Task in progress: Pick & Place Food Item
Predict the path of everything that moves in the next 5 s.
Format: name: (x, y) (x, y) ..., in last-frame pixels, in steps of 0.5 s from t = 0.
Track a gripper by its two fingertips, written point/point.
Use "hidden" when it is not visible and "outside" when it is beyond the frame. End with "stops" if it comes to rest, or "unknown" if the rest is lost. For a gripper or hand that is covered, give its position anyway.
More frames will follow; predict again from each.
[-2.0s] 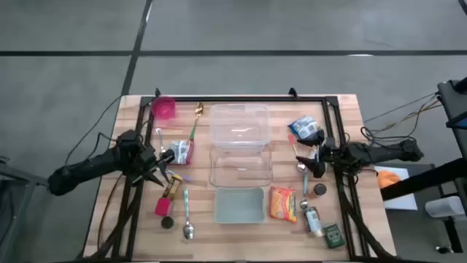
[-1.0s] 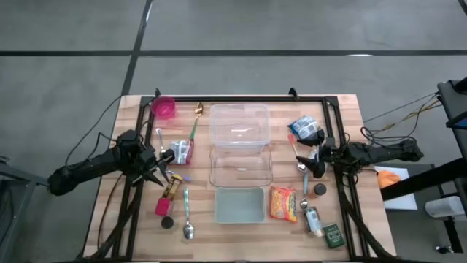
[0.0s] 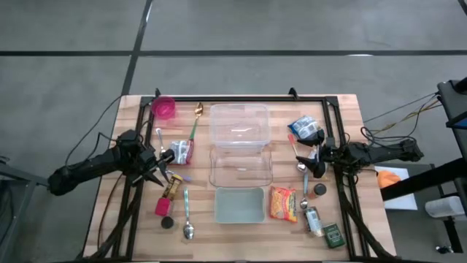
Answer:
robot's right gripper: (296, 157)/(296, 141) (316, 160)/(302, 148) (295, 168)/(291, 153) (279, 153)/(285, 138) (268, 156)/(276, 142) (261, 163)/(269, 147) (262, 163)/(262, 144) (271, 141)/(279, 122) (281, 140)/(290, 122) (282, 146)/(289, 128) (281, 143)/(290, 127)

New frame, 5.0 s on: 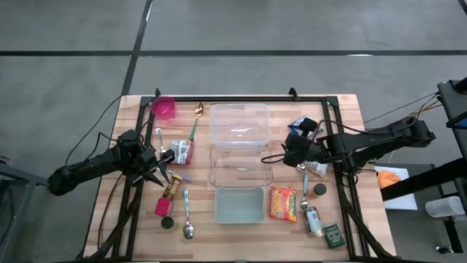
blue and silver snack bag: (305, 129) (305, 129) (305, 129) (305, 129) (305, 129) (306, 129) (308, 129) (308, 129) (304, 127) (295, 121) (290, 113)
robot's right gripper: (281, 143)/(290, 127) (288, 137)/(297, 122) (289, 128)/(297, 113) (287, 131)/(292, 116) (289, 129)/(295, 116) (289, 130)/(294, 117) (292, 127)/(294, 122) (293, 125)/(293, 125) (290, 120)/(290, 120) (292, 109)/(292, 109) (291, 98)/(291, 98)

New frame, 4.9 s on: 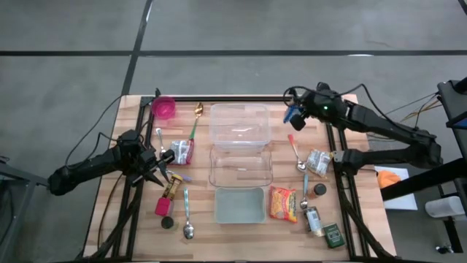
blue and silver snack bag: (294, 113) (272, 114) (257, 119) (253, 128) (247, 130) (241, 131) stops
robot's right gripper: (293, 101)/(293, 100) (273, 96)/(273, 96) (253, 110)/(253, 109) (251, 117)/(251, 117) (251, 120)/(252, 116) (251, 119)/(253, 113) (269, 127)/(271, 120) (283, 146)/(285, 140) (281, 168)/(283, 162) (279, 190)/(281, 183) (276, 192)/(280, 186)

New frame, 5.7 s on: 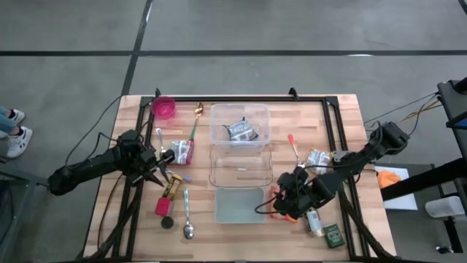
orange and red snack bag: (283, 204) (283, 204) (283, 204) (283, 204) (283, 204) (284, 202) (286, 194) (290, 176) (288, 160) (289, 132) (254, 119)
robot's right gripper: (273, 192)/(279, 183) (272, 194)/(279, 184) (272, 195)/(279, 185) (273, 194)/(275, 191) (274, 192)/(274, 192) (281, 193)/(281, 192) (291, 182)/(291, 182) (292, 170)/(292, 169) (291, 154)/(291, 154) (291, 124)/(291, 124) (256, 109)/(256, 109)

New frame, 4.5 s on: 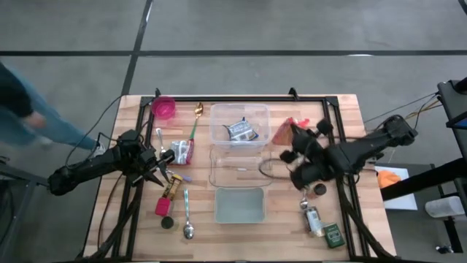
orange and red snack bag: (289, 132) (254, 119) (246, 116) (244, 122) stops
robot's right gripper: (291, 124)/(291, 124) (256, 109)/(256, 109) (244, 104)/(244, 104) (243, 107)/(243, 106) (240, 113)/(246, 105) (248, 111)/(255, 103) (252, 120)/(259, 112) (276, 134)/(283, 125) (285, 144)/(290, 135) (305, 161)/(311, 152) (304, 170)/(306, 160)

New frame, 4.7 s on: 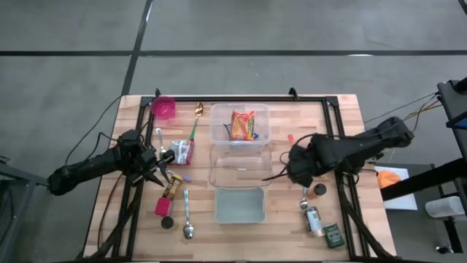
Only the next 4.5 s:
silver and yellow snack bag: (318, 162) (318, 162) (318, 162) (319, 162) (319, 163) (320, 163) (320, 163) (316, 160) (309, 153) (302, 145)
robot's right gripper: (303, 164)/(308, 155) (307, 170)/(308, 161) (309, 170)/(310, 161) (309, 171)/(310, 162) (311, 172)/(312, 163) (311, 171)/(312, 169) (312, 170)/(312, 170) (310, 165)/(310, 164) (298, 151)/(298, 151) (290, 143)/(291, 143)

